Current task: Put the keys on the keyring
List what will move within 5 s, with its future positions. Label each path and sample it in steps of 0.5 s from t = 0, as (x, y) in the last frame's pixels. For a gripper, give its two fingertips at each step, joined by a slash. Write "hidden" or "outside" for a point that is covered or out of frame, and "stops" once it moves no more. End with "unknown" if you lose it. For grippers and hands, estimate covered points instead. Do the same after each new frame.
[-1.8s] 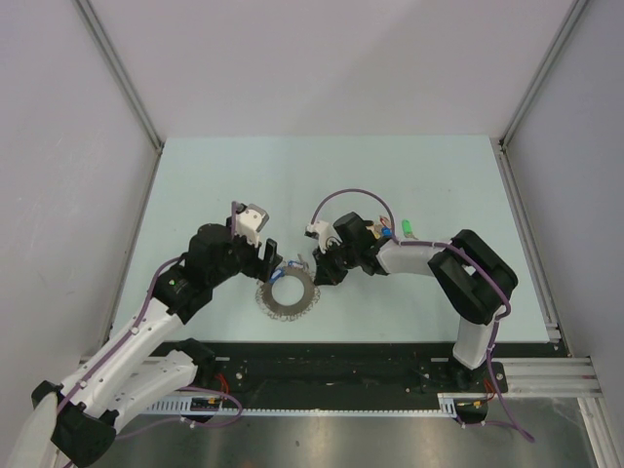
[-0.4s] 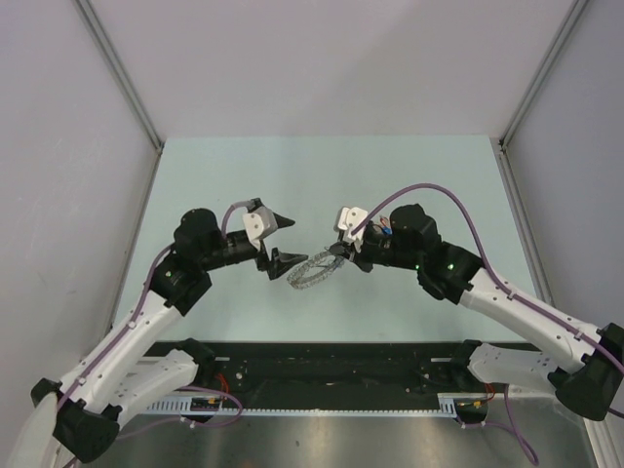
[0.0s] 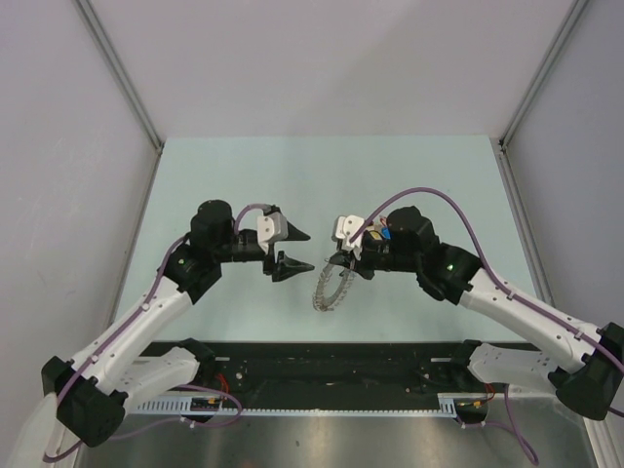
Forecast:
metal ring disc with small keyrings: (334, 284) (323, 289) (321, 283) (324, 286) (323, 288) (321, 289) (315, 288) (309, 287) (304, 282) (300, 277) (293, 282)
robot's left gripper: (310, 239)/(314, 266) (318, 257)/(318, 269) (322, 266)/(323, 271) (322, 264)/(322, 271) (324, 273)/(324, 275) (324, 273)/(324, 273) (322, 269)/(322, 269) (310, 269)/(310, 269) (293, 263)/(293, 263) stops
robot's right gripper: (330, 259)/(330, 259) (327, 263)/(327, 263) (327, 265)/(327, 265) (326, 268)/(326, 268) (325, 269)/(325, 269) (325, 271)/(326, 265) (346, 239)/(366, 217) (374, 231)/(397, 224) (387, 238)/(404, 236) (378, 237)/(391, 234) (381, 237)/(395, 234)

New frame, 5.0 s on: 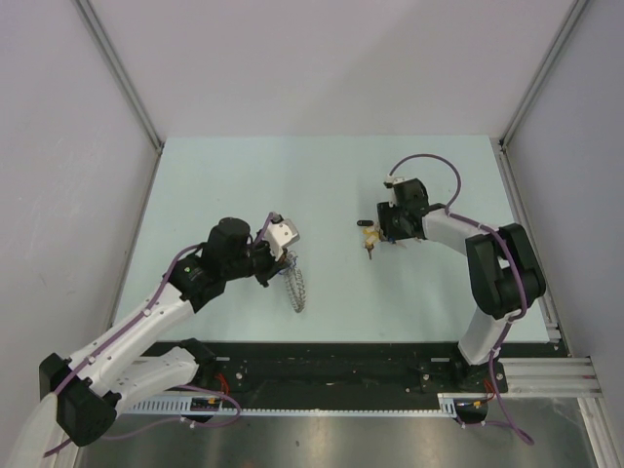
key with blue tag: (390, 237) (386, 238) (368, 269) (365, 270) (364, 270) (364, 270) hidden (355, 273) stops
robot's right gripper: (381, 236)/(395, 234) (385, 238)/(389, 238) (362, 267)/(368, 265) (361, 266)/(368, 264) (363, 271)/(372, 270) (368, 272)/(379, 271) (339, 289)/(349, 287) (345, 262)/(353, 256) (354, 264)/(358, 258) (351, 271)/(354, 265) (355, 273)/(356, 269)

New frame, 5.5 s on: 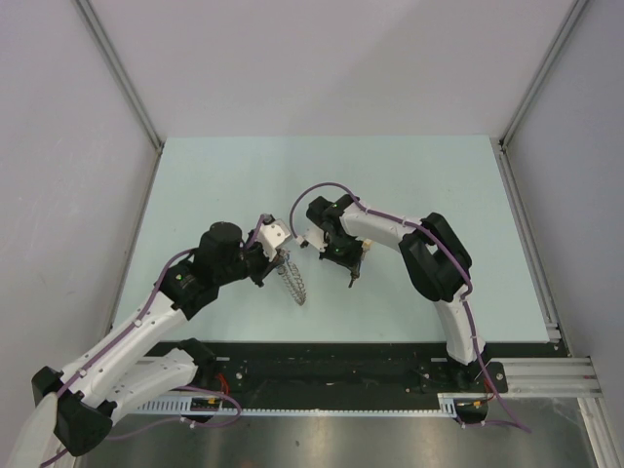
metal ring disc with small keyrings: (291, 277) (291, 277) (296, 277) (305, 275) (311, 281) (312, 283) (311, 283) (312, 284) (301, 279) (280, 281) (281, 279)
key with blue tag: (356, 272) (343, 260) (344, 249) (333, 252) (323, 261) (319, 264) (318, 268) (318, 269) (337, 274) (366, 285) (358, 289)
robot's left gripper: (283, 259)/(283, 259) (283, 259)/(283, 259) (290, 258)/(290, 258) (304, 252)/(304, 252) (307, 261)/(307, 261) (309, 264)/(309, 264) (308, 264)/(308, 264) (308, 266)/(308, 266) (294, 258)/(294, 258) (274, 260)/(274, 260) (273, 259)/(273, 259)
robot's right gripper: (356, 271)/(356, 271) (350, 254)/(350, 254) (344, 242)/(344, 242) (331, 247)/(331, 247) (325, 255)/(325, 255) (323, 259)/(323, 259) (323, 264)/(323, 264) (324, 264)/(324, 264) (340, 269)/(340, 269) (372, 286)/(372, 286) (354, 284)/(354, 284)

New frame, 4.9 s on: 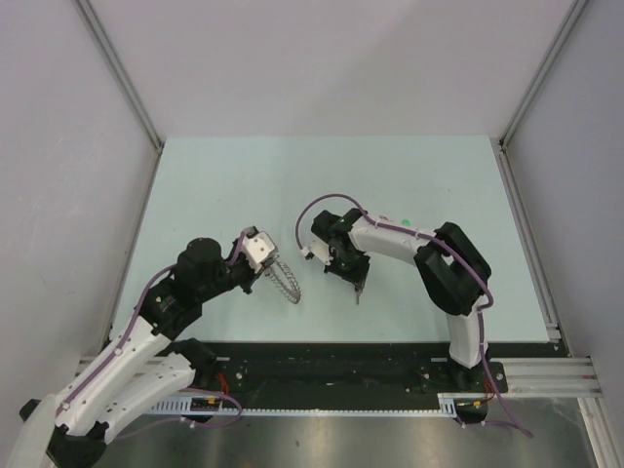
metal ring disc with small keyrings: (281, 279) (280, 280) (281, 280) (282, 280) (280, 281) (281, 280) (280, 280) (284, 280) (292, 281) (300, 284) (307, 288)
key with blue tag: (359, 291) (354, 285) (353, 284) (353, 284) (353, 284) (353, 284) (353, 284) (347, 272) (336, 263) (325, 267) (314, 270)
robot's left gripper: (273, 260)/(273, 260) (272, 259)/(272, 259) (272, 259)/(272, 259) (273, 259)/(273, 259) (273, 259)/(273, 259) (273, 259)/(273, 259) (273, 259)/(273, 259) (276, 261)/(276, 261) (293, 250)/(293, 250) (301, 263)/(301, 263) (304, 269)/(304, 269)
robot's right gripper: (360, 287)/(360, 287) (349, 283)/(350, 280) (347, 271)/(350, 265) (345, 275)/(347, 271) (345, 277)/(347, 274) (345, 280)/(346, 277) (346, 281)/(346, 281) (344, 269)/(344, 269) (331, 243)/(331, 243) (321, 267)/(321, 267) (313, 267)/(313, 267)

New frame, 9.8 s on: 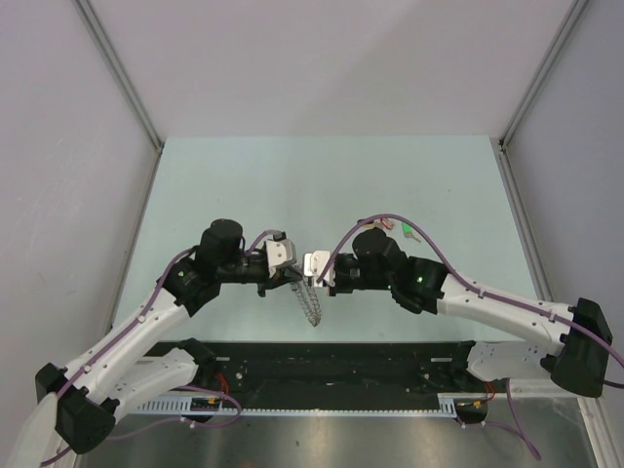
robot's left gripper: (302, 278)/(302, 278) (305, 278)/(305, 278) (306, 271)/(306, 271) (301, 267)/(301, 267) (301, 262)/(301, 262) (300, 260)/(300, 260) (286, 247)/(296, 255) (293, 251)/(300, 266) (307, 273)/(308, 283) (312, 281)/(312, 281) (303, 270)/(303, 270)

